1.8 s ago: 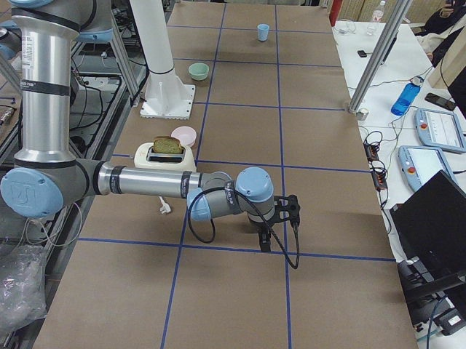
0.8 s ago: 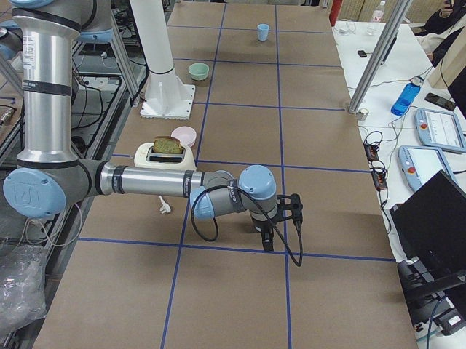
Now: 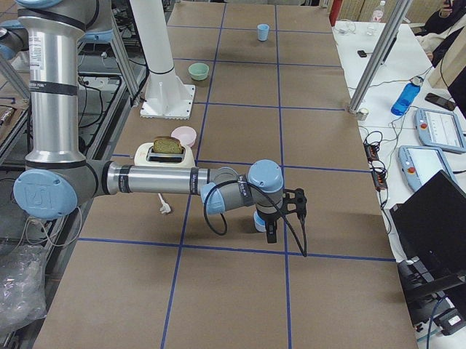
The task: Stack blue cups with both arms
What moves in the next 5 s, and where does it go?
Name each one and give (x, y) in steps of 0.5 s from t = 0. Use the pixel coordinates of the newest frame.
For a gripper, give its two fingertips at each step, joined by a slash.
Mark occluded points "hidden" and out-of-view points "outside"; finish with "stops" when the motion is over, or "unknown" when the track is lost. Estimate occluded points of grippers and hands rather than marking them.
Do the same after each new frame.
light blue cup: (263, 32) (263, 32) (263, 32) (263, 32) (263, 32) (263, 32) (263, 32) (263, 32) (264, 32) (268, 31) (267, 41)
robot's left gripper: outside/(269, 0) (273, 7)/(272, 13) (272, 14)/(270, 19) (270, 16)/(268, 22) (269, 20)/(267, 26) (267, 21)/(265, 26) (265, 23)/(262, 29) (264, 27)/(263, 29) (264, 28)/(264, 28) (268, 27)/(268, 27) (270, 35)/(270, 36)

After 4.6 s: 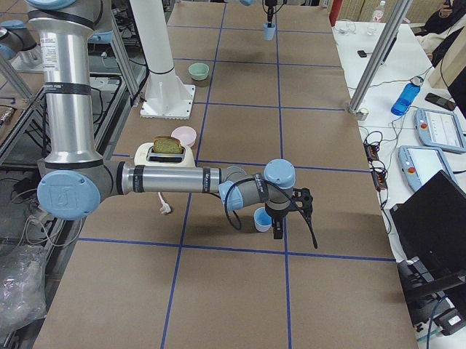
light blue cup: (269, 31) (266, 43) (264, 56) (261, 68) (259, 72) (256, 75) (256, 75) (256, 76) (257, 79) (255, 85) (254, 92)
light blue cup: (263, 220) (263, 220) (263, 220) (263, 220) (263, 220) (263, 220) (263, 220) (264, 219) (269, 215) (276, 207) (283, 196)
robot's left gripper: (269, 27)/(269, 27) (269, 39)/(269, 39) (264, 55)/(264, 55) (261, 62)/(261, 63) (257, 68)/(257, 68) (256, 69)/(256, 69) (256, 69)/(256, 70) (256, 69)/(256, 70) (256, 72)/(256, 73) (254, 82)/(254, 82) (253, 88)/(253, 88)
robot's right gripper: (275, 212)/(277, 235) (273, 213)/(275, 236) (269, 215)/(271, 237) (267, 215)/(269, 237) (267, 215)/(269, 236) (266, 218)/(269, 240) (267, 219)/(269, 236) (269, 225)/(269, 226) (272, 221)/(272, 222) (282, 209)/(282, 210) (289, 200)/(290, 200)

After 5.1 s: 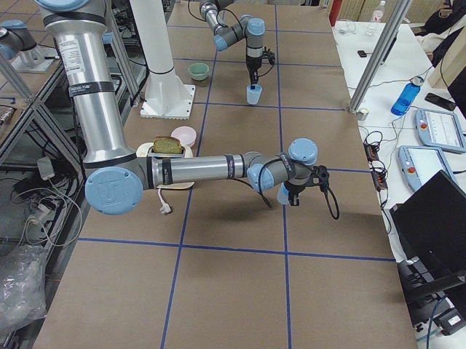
light blue cup: (285, 193) (286, 192) (287, 191) (288, 191) (290, 175) (293, 147) (295, 119) (285, 106) (277, 94) (272, 88) (265, 87)
robot's left gripper: (253, 89)/(253, 89) (251, 91)/(251, 91) (251, 92)/(251, 92) (250, 89)/(252, 94) (252, 79)/(254, 86) (266, 55)/(268, 61) (281, 31)/(281, 37) (288, 17)/(286, 22) (287, 10)/(284, 15) (288, 6)/(284, 11) (288, 3)/(284, 8)
robot's right gripper: (290, 198)/(291, 199) (292, 197)/(292, 198) (292, 197)/(292, 197) (292, 197)/(292, 197) (299, 181)/(299, 182) (303, 149)/(303, 150) (294, 124)/(294, 124) (282, 108)/(281, 109) (276, 98)/(276, 99) (271, 90)/(270, 90) (263, 87)/(263, 87)

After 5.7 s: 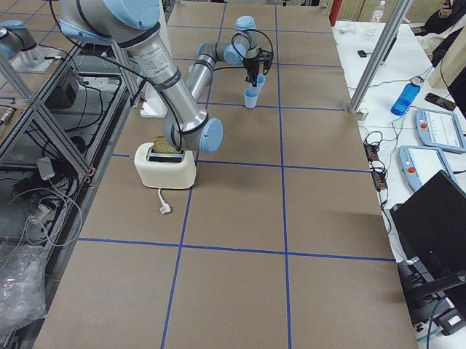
light blue cup: (256, 84) (254, 85) (253, 86) (252, 92) (251, 96) stops
robot's left gripper: (287, 1)/(284, 6) (287, 1)/(284, 6) (287, 1)/(284, 6) (287, 1)/(284, 6) (287, 1)/(284, 6) (287, 1)/(284, 6) (286, 0)/(283, 5) outside/(281, 3) outside/(278, 1) stops
robot's right gripper: (255, 87)/(255, 87) (252, 87)/(252, 88) (252, 88)/(251, 88) (252, 89)/(251, 89) (254, 85)/(251, 92) (268, 82)/(264, 94) (287, 107)/(287, 122) (289, 157)/(292, 176) (284, 196)/(288, 218) (281, 208)/(283, 232) (281, 208)/(283, 233)

